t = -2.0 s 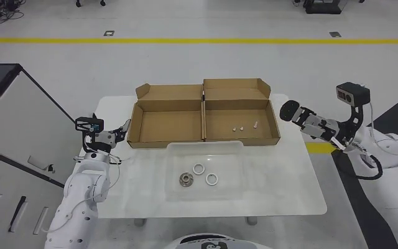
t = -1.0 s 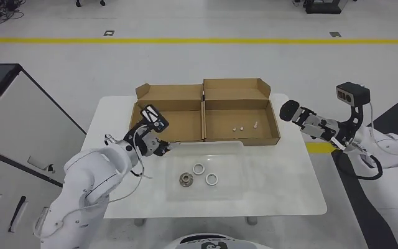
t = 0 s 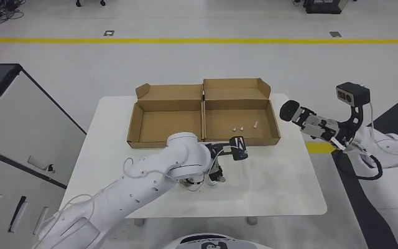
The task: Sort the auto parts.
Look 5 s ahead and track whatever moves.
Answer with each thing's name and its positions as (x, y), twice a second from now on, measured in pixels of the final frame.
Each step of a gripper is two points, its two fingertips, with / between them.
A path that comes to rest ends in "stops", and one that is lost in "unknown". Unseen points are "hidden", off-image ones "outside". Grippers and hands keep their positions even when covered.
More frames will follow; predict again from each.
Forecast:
white ring: (211, 179) (211, 179) (211, 179) (211, 179) (211, 179) (211, 179) (211, 179) (212, 179) (213, 176) (215, 168) (206, 161)
robot's left gripper: (215, 144)/(223, 183) (212, 143)/(219, 181) (215, 144)/(216, 182) (216, 151)/(216, 181) (214, 165)/(214, 181) (212, 166)/(212, 179) (213, 169)/(213, 181) (212, 170)/(212, 180) (213, 171)/(213, 171) (215, 162)/(215, 162) (212, 153)/(212, 153)

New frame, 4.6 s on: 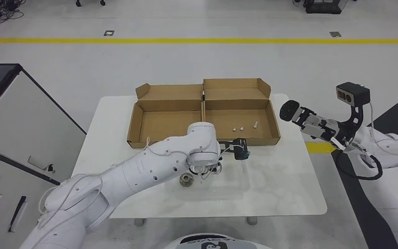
white ring: (216, 168) (204, 159) (193, 149) (185, 136) (177, 133) (177, 133) (161, 124) (143, 113) (135, 109) (145, 115) (154, 121)
robot's left gripper: (215, 162)/(215, 162) (208, 151)/(208, 151) (192, 143)/(192, 143) (187, 127)/(187, 127) (183, 125)/(183, 125) (183, 125)/(183, 125) (161, 107)/(161, 107) (115, 89)/(114, 90) (160, 106)/(160, 106) (100, 82)/(100, 83) (165, 111)/(165, 111)

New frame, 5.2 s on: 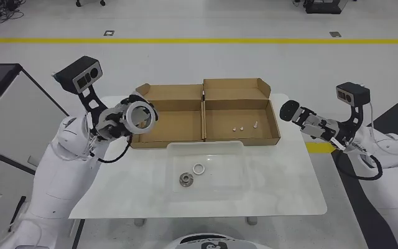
white ring: (140, 117) (104, 105) (148, 106) (188, 103) (218, 99) (210, 103) (194, 106) (184, 115) (181, 124) (181, 127) (184, 129)
robot's left gripper: (152, 107)/(152, 108) (119, 94)/(119, 94) (139, 94)/(139, 95) (200, 87)/(200, 87) (218, 94)/(218, 95) (211, 97)/(211, 97) (192, 101)/(192, 101) (182, 110)/(182, 111) (179, 120)/(179, 120) (180, 124)/(180, 125) (178, 105)/(187, 131)

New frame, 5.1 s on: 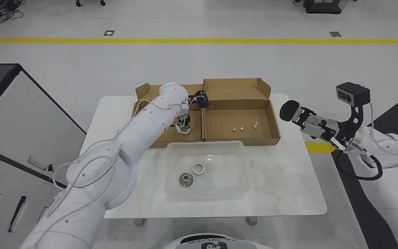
robot's left gripper: (179, 102)/(188, 129) (189, 96)/(197, 126) (191, 115)/(199, 150) (193, 127)/(201, 164) (203, 140)/(205, 178) (205, 154)/(205, 171) (202, 158)/(202, 173) (200, 157)/(201, 170) (198, 159)/(199, 172) (197, 158)/(198, 171) (196, 165)/(197, 165)

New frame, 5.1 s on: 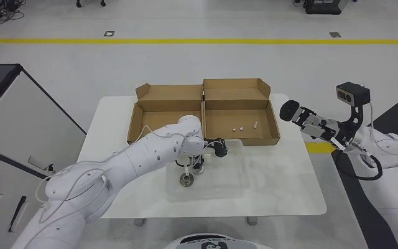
white ring: (198, 169) (205, 161) (211, 160) (208, 152) (205, 143) (162, 126) (132, 124) (133, 125) (141, 126) (112, 116) (125, 116)
robot's left gripper: (196, 165)/(196, 165) (205, 157)/(205, 157) (211, 155)/(211, 155) (221, 148)/(221, 149) (212, 136)/(212, 137) (184, 116)/(183, 117) (144, 111)/(143, 112) (125, 103)/(124, 104) (145, 108)/(144, 109) (141, 107)/(140, 107) (130, 99)/(129, 99)

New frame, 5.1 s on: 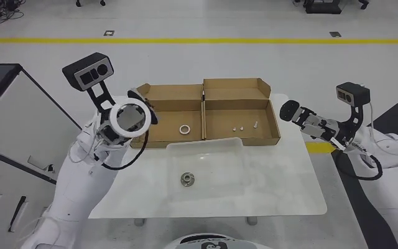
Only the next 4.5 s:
white ring: (130, 117) (104, 108) (101, 105) (156, 95) (215, 85) (209, 97) (202, 101) (199, 100) (192, 106) (181, 116)
robot's left gripper: (147, 105)/(146, 106) (123, 96)/(123, 96) (120, 93)/(119, 93) (169, 87)/(168, 87) (219, 82)/(219, 82) (212, 97)/(212, 97) (197, 97)/(197, 98) (197, 97)/(197, 98) (197, 99)/(197, 99) (177, 114)/(177, 115)

